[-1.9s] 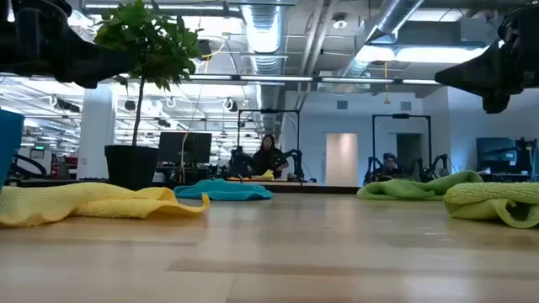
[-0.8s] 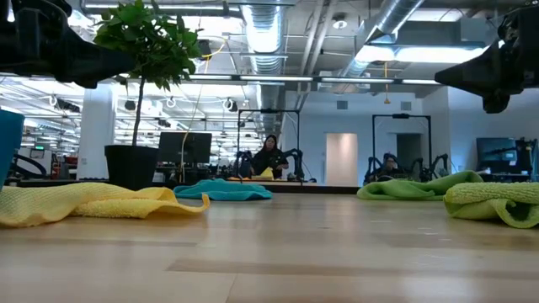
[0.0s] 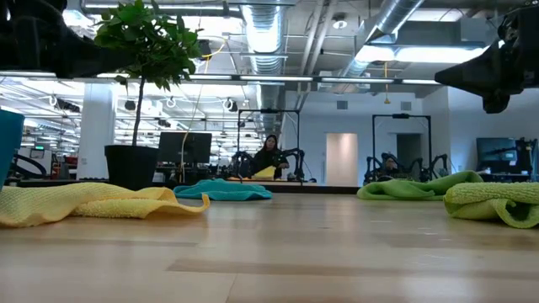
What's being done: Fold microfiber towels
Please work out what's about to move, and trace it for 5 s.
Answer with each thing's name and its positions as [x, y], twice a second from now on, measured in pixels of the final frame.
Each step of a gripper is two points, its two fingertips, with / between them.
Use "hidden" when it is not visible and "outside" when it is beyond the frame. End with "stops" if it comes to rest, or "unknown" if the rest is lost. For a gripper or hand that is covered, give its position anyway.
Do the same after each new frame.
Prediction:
robot's left gripper: [135, 58]/[131, 56] [149, 56]/[147, 55] [170, 122]/[164, 125] [183, 166]/[177, 171] [205, 178]/[203, 184] [221, 155]/[228, 156] [218, 158]/[227, 157] [223, 174]/[233, 175] [221, 180]/[231, 183] [219, 190]/[229, 193] [221, 191]/[227, 193]

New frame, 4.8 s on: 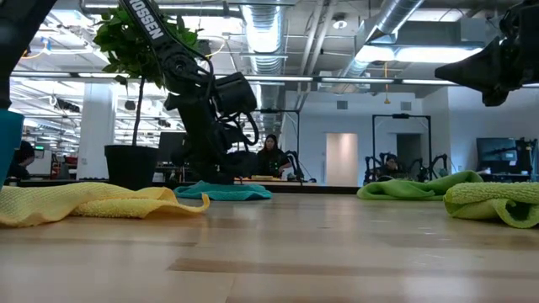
teal microfiber towel: [223, 192] [221, 192] [228, 193] [236, 195] [243, 196] stops
robot's left gripper: [220, 191]/[230, 193] [222, 191]/[223, 192] [238, 179]/[238, 179] [250, 183]/[250, 183] [250, 182]/[253, 181] [245, 184]/[257, 182] [243, 159]/[253, 159] [234, 164]/[243, 165] [205, 170]/[213, 173] [205, 177]/[213, 180] [207, 179]/[215, 184]
robot's right gripper: [436, 72]/[436, 74] [436, 72]/[436, 73] [436, 72]/[436, 73] [436, 72]/[436, 73] [436, 71]/[436, 73] [440, 64]/[439, 66] [444, 37]/[442, 39] [439, 45]/[437, 47] stops

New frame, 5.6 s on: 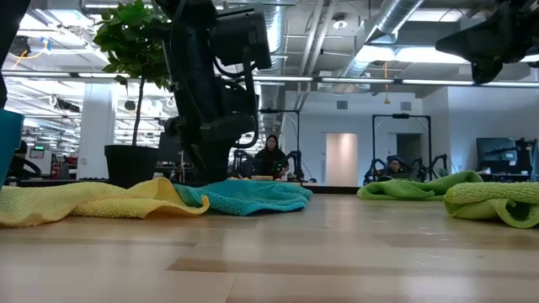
teal microfiber towel: [243, 197] [243, 197] [236, 194] [227, 194] [228, 194] [232, 196] stops
robot's left gripper: [214, 182]/[222, 186] [217, 184]/[218, 184] [190, 177]/[190, 177] [148, 177]/[148, 177] [148, 178]/[149, 179] [158, 149]/[167, 154] [141, 86]/[151, 88] [124, 71]/[133, 72] [115, 66]/[124, 65] stops
robot's right gripper: [438, 45]/[436, 47] [438, 45]/[436, 47] [438, 45]/[436, 47] [438, 49]/[436, 51] [438, 49]/[436, 51] [438, 45]/[436, 47] [431, 16]/[429, 18] [374, 84]/[373, 84] [321, 90]/[318, 90] [276, 152]/[264, 147] [246, 195]/[235, 189]

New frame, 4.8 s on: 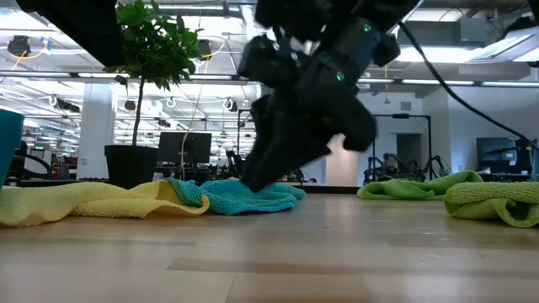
teal microfiber towel: [232, 196] [232, 196] [233, 196] [233, 196] [248, 189] [262, 186] [278, 186] [307, 193] stops
robot's left gripper: [114, 66]/[122, 65] [114, 65]/[122, 65] [114, 65]/[122, 65] [115, 66]/[123, 65] [129, 74]/[135, 75] [189, 112]/[199, 113] [204, 149]/[214, 150] [200, 168]/[197, 171] [237, 171]/[231, 167] [247, 192]/[239, 190] [244, 193]/[236, 191]
robot's right gripper: [255, 189]/[244, 181] [240, 191]/[230, 185] [238, 209]/[228, 201] [239, 213]/[235, 208] [280, 172]/[280, 172] [305, 141]/[305, 141] [337, 156]/[336, 156] [382, 163]/[381, 164] [386, 163]/[385, 163] [377, 162]/[376, 162] [373, 163]/[372, 163]

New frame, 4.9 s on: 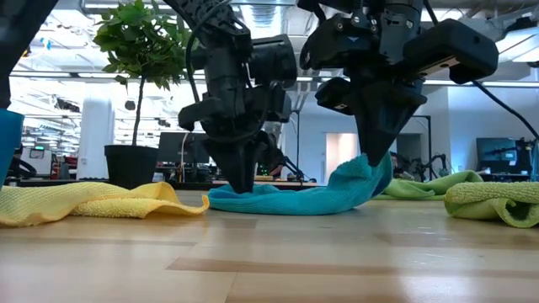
teal microfiber towel: [307, 194] [306, 193] [305, 192] [302, 191] [302, 194] [291, 194] [289, 146] [286, 140] [284, 145] [283, 150] [293, 165]
robot's left gripper: [247, 193]/[239, 193] [246, 192]/[237, 189] [247, 205]/[238, 203] [229, 186]/[227, 185] [215, 172]/[215, 172] [186, 170]/[186, 170] [226, 80]/[226, 80] [221, 51]/[221, 51] [219, 59]/[219, 59] [204, 89]/[204, 89] [194, 116]/[194, 116]
robot's right gripper: [372, 163]/[371, 163] [372, 163]/[372, 163] [372, 163]/[371, 163] [372, 164]/[371, 164] [382, 166]/[381, 166] [395, 168]/[394, 168] [364, 106]/[364, 106] [347, 83]/[347, 83] [333, 75]/[333, 75] [349, 115]/[349, 115] [389, 147]/[388, 147]

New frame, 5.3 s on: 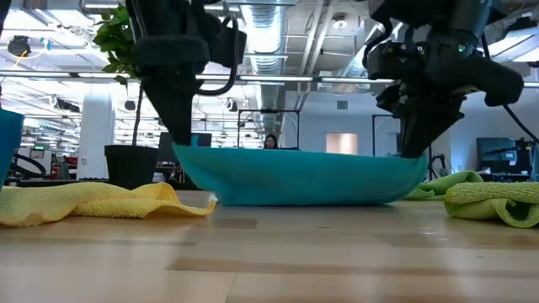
teal microfiber towel: [301, 176] [297, 180] [293, 184] [290, 187] [289, 188] [288, 190] [289, 191] stops
robot's left gripper: [188, 149]/[188, 149] [200, 148]/[200, 148] [201, 152]/[201, 152] [202, 154]/[202, 154] [205, 153]/[210, 156] [205, 155]/[209, 157] [202, 165]/[209, 169] [204, 157]/[204, 162] [197, 150]/[198, 156] stops
robot's right gripper: [404, 162]/[403, 162] [374, 162]/[374, 162] [364, 173]/[364, 173] [357, 187]/[356, 186] [358, 189]/[355, 183] [359, 191]/[355, 180] [356, 185]/[354, 174] [370, 131]/[357, 131] [379, 192]/[359, 178] [375, 201]/[360, 186] [377, 206]/[367, 193]

